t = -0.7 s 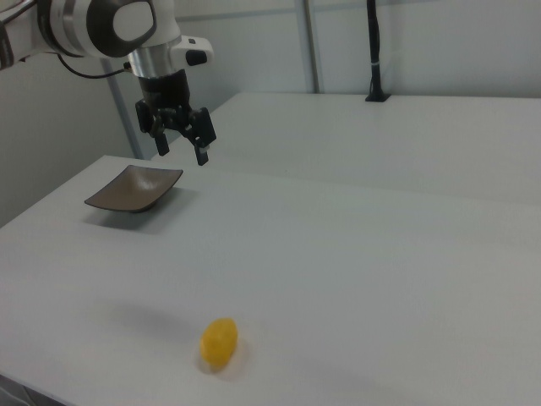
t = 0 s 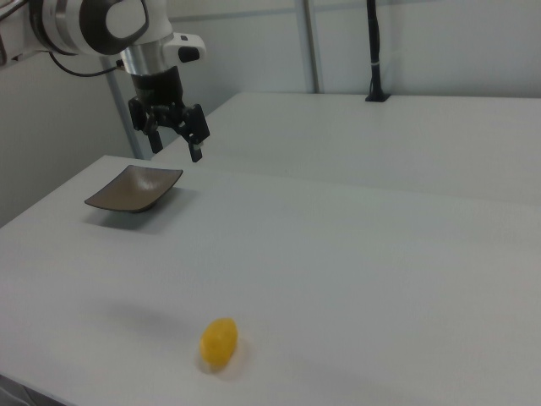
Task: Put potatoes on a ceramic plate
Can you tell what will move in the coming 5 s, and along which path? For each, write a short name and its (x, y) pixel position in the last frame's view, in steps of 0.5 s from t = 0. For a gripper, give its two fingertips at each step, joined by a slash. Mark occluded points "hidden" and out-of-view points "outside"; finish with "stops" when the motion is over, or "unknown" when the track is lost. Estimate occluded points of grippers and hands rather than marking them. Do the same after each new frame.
yellow potato: (219, 342) (219, 342) (219, 342) (219, 342) (219, 342) (219, 342) (219, 342) (219, 342) (217, 314) (215, 284) (194, 242)
gripper: (197, 160)/(161, 152) (194, 167)/(158, 160) (186, 180)/(143, 178) (184, 213)/(140, 212) (216, 260)/(174, 260) (232, 297)/(191, 296) (237, 321)/(196, 322) (245, 343)/(205, 343) (242, 348)/(215, 348) (242, 313)/(214, 314) (211, 223)/(184, 224)

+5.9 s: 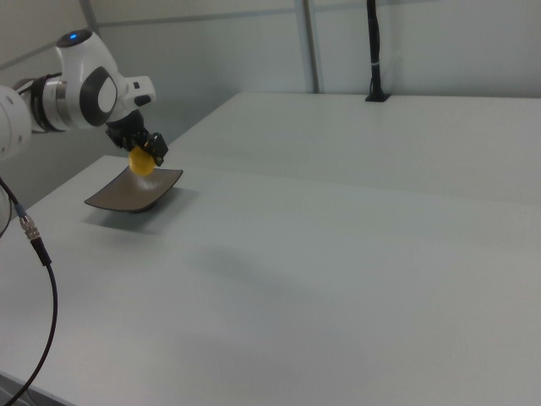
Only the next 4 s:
yellow potato: (142, 159) (133, 160) (135, 175) (133, 189) (130, 194) (134, 194) stops
gripper: (161, 164)/(142, 159) (147, 161)/(128, 155) (149, 181)/(130, 176) (153, 188)/(128, 182) (153, 180)/(124, 173) (159, 174)/(131, 167) (141, 171)/(111, 166) (154, 175)/(123, 164) (183, 162)/(145, 154)

